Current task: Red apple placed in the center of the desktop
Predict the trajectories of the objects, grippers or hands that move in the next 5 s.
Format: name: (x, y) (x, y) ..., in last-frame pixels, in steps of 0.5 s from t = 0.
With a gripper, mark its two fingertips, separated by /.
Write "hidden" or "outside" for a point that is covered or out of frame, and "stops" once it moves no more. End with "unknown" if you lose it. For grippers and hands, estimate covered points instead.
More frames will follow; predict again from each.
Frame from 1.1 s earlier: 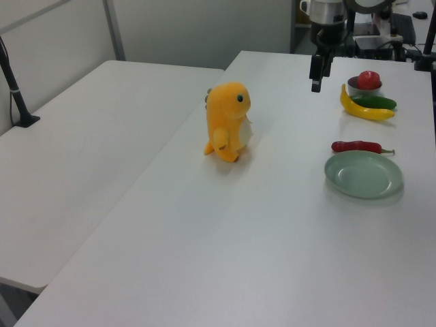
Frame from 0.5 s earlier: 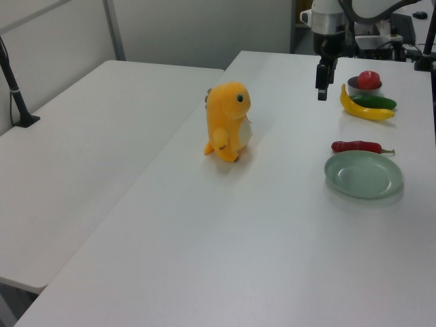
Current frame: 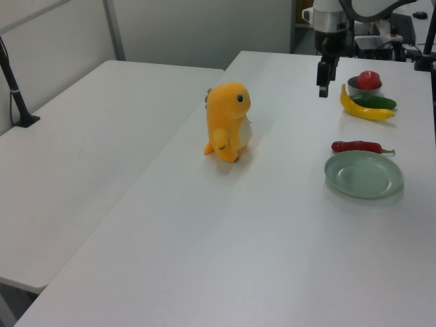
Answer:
gripper: (331, 82)/(324, 98) (345, 64)/(336, 79) (369, 48)/(355, 61) (370, 54)/(362, 68) (364, 53)/(374, 68) (366, 59)/(382, 71) (362, 67)/(379, 79) (360, 71)/(377, 83) (362, 74)/(375, 83) (362, 74)/(374, 82) (361, 67)/(373, 76)

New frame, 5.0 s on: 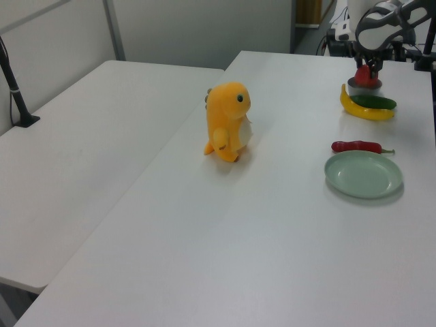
red apple: (367, 76) (354, 62) (331, 72) (316, 96) (309, 125) (305, 139) (303, 142) (308, 141) (318, 142) (314, 140) (312, 140)
gripper: (361, 68)/(373, 77) (351, 54)/(362, 63) (330, 61)/(337, 73) (316, 85)/(318, 98) (309, 113)/(310, 126) (306, 129)/(307, 142) (303, 131)/(303, 145) (303, 128)/(303, 147) (302, 126)/(301, 145) (297, 110)/(294, 128) (309, 81)/(297, 93)

